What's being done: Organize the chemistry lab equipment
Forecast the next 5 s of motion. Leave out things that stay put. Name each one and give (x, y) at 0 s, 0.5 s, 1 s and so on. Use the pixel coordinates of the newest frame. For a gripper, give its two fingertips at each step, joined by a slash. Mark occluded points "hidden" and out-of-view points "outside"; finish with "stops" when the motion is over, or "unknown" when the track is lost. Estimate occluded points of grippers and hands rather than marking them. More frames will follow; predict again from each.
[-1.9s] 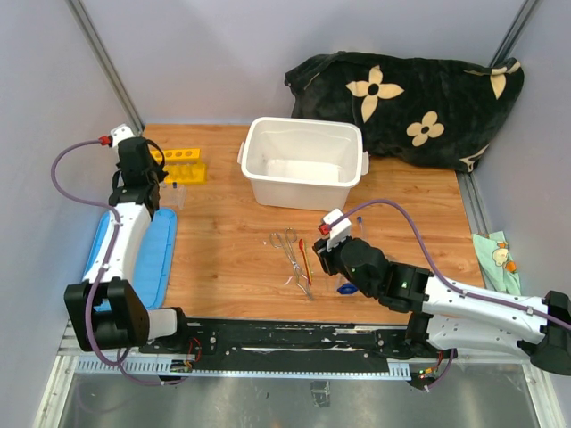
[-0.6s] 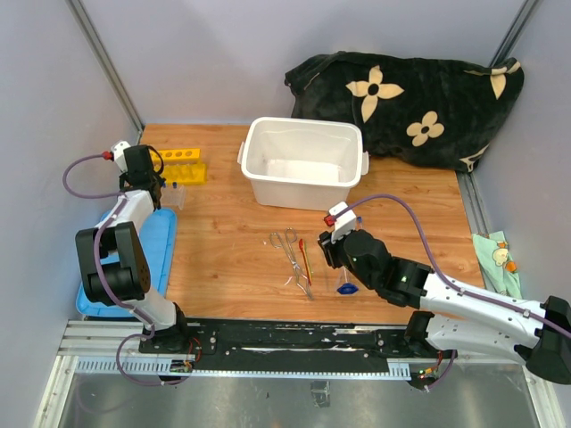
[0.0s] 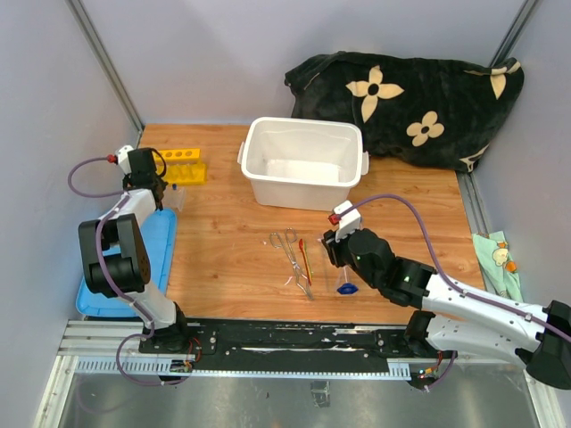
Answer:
blue-capped test tube: hidden hidden hidden hidden hidden (361, 228) (361, 228) (361, 228) (358, 211) (316, 229) (284, 238)
robot's left gripper: (150, 188)/(152, 186) (151, 183)/(154, 180) (150, 186)/(160, 178) (154, 160)/(168, 149) (237, 189)/(250, 186) (243, 208)/(256, 207) (246, 214)/(259, 213) (247, 214)/(259, 213) (253, 216)/(265, 214) (261, 195)/(272, 194) (258, 205)/(268, 204)
robot's right gripper: (323, 239)/(330, 234) (324, 238)/(331, 233) (325, 239)/(332, 235) (338, 233)/(346, 229) (365, 216)/(376, 214) (367, 227)/(375, 226) (362, 234)/(369, 234) (362, 235)/(364, 235) (363, 219)/(365, 219) (318, 243)/(320, 241) (290, 246)/(292, 244)

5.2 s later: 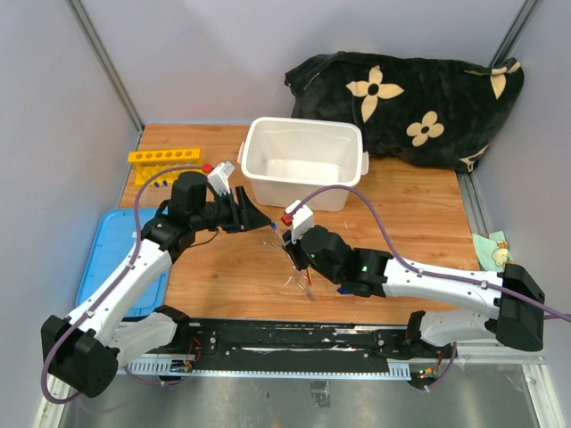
blue-capped test tube: (277, 235) (272, 235) (272, 235) (263, 233) hidden (156, 190) (156, 191) (156, 192) (156, 193) (156, 193) hidden
robot's left gripper: (261, 221)/(271, 220) (266, 225)/(275, 224) (271, 226)/(273, 225) (250, 213)/(253, 212) (175, 186)/(178, 185) (140, 181)/(142, 179) (129, 185)/(131, 183) (136, 186)/(138, 184) (137, 185)/(139, 183) (140, 184)/(142, 182) (144, 183)/(146, 181)
robot's right gripper: (284, 244)/(286, 243) (276, 244)/(278, 242) (277, 244)/(278, 243) (282, 244)/(287, 240) (310, 246)/(316, 243) (326, 244)/(336, 239) (328, 243)/(340, 237) (330, 240)/(342, 235) stops

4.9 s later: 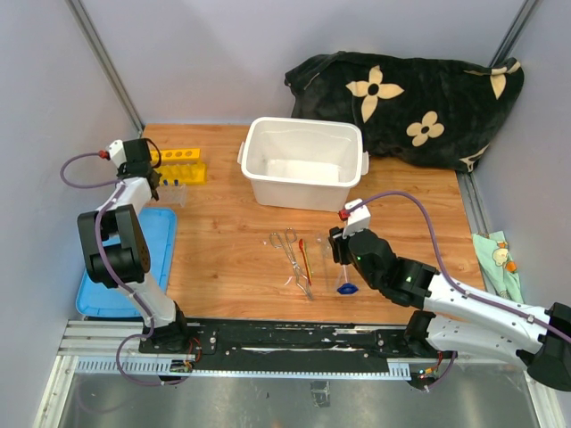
robot's left gripper: (144, 183)/(146, 181) (148, 184)/(151, 181) (143, 189)/(156, 177) (135, 169)/(149, 154) (213, 172)/(225, 167) (265, 185)/(272, 185) (277, 147)/(294, 146) (247, 125)/(267, 117) (230, 141)/(248, 133) (239, 156)/(255, 150) (242, 157)/(254, 153)
robot's right gripper: (331, 236)/(342, 232) (332, 237)/(343, 233) (332, 238)/(343, 233) (334, 238)/(345, 234) (361, 230)/(373, 226) (378, 213)/(393, 210) (364, 167)/(378, 167) (363, 140)/(379, 141) (356, 152)/(371, 154) (358, 155)/(371, 156) (356, 158)/(360, 159)

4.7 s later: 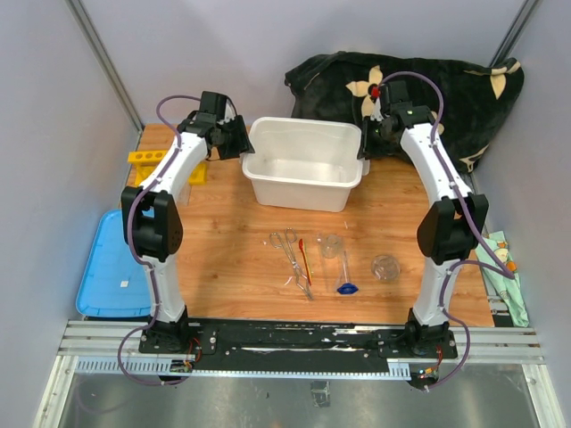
white plastic bin: (302, 163) (294, 171) (283, 179) (274, 184) stops
robot's left gripper: (241, 156)/(254, 151) (240, 162)/(252, 158) (224, 174)/(237, 170) (212, 173)/(234, 166) (210, 152)/(239, 143) (223, 133)/(244, 125) (258, 145)/(278, 145) (257, 145)/(277, 146) (249, 138)/(271, 139) (246, 138)/(268, 139) (242, 137)/(265, 139)
robot's right gripper: (360, 158)/(365, 159) (353, 160)/(356, 160) (336, 166)/(340, 166) (327, 172)/(332, 171) (335, 162)/(343, 160) (355, 192)/(363, 190) (353, 244)/(359, 242) (343, 237)/(349, 235) (336, 233)/(341, 230) (332, 237)/(337, 235) (332, 242)/(335, 240)

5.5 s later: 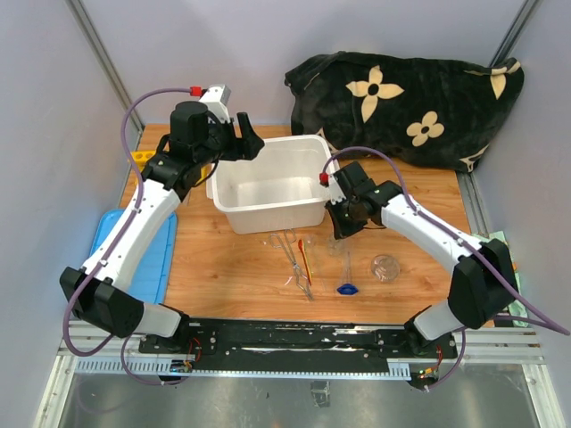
small glass flask: (336, 244) (328, 194) (296, 163) (267, 167) (251, 187) (257, 189) stops
robot's left gripper: (239, 140)/(263, 141) (232, 141)/(257, 138) (222, 135)/(247, 130) (206, 142)/(230, 137) (204, 157)/(227, 152) (203, 161)/(226, 156) (203, 164)/(226, 159) (212, 166)/(234, 161) stops
robot's right gripper: (336, 237)/(337, 236) (336, 187)/(337, 186) (300, 154)/(301, 153) (265, 157)/(266, 157) (254, 183)/(255, 183) (259, 183)/(260, 182) (262, 177)/(263, 177) (264, 177)/(265, 177) (262, 178)/(263, 178) stops

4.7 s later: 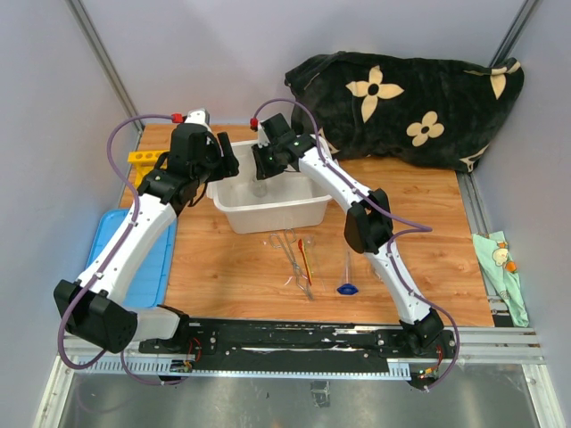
clear glass beaker: (385, 268) (385, 268) (385, 268) (385, 268) (385, 268) (385, 268) (385, 268) (385, 268) (385, 268) (386, 266) (388, 232)
robot's left gripper: (214, 165)/(236, 161) (218, 165)/(240, 161) (222, 165)/(244, 161) (245, 133)/(266, 129) (269, 131)/(286, 127) (274, 149)/(290, 146) (265, 137)/(283, 134) (262, 138)/(281, 135) stops
robot's right gripper: (259, 178)/(263, 177) (259, 177)/(264, 175) (264, 165)/(269, 163) (351, 127)/(358, 126) (392, 230)/(402, 230) (389, 261)/(401, 261) (384, 257)/(397, 257) (386, 258)/(398, 259) (385, 260)/(393, 261) (385, 259)/(391, 260) (390, 225)/(397, 225)

